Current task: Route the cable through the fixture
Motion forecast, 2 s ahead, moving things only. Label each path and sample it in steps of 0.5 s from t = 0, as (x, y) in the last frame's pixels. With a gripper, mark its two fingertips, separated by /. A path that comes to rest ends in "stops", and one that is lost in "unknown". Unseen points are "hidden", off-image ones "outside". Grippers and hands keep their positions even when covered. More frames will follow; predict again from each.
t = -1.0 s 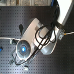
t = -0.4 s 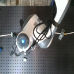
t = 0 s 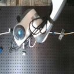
white cable with colored marks: (35, 42) (35, 41) (34, 39) (34, 38) (34, 38)
robot's right gripper: (28, 34)/(29, 33) (25, 31)/(25, 31) (24, 30)/(24, 30) (23, 29)/(23, 28) (21, 28)/(21, 27)

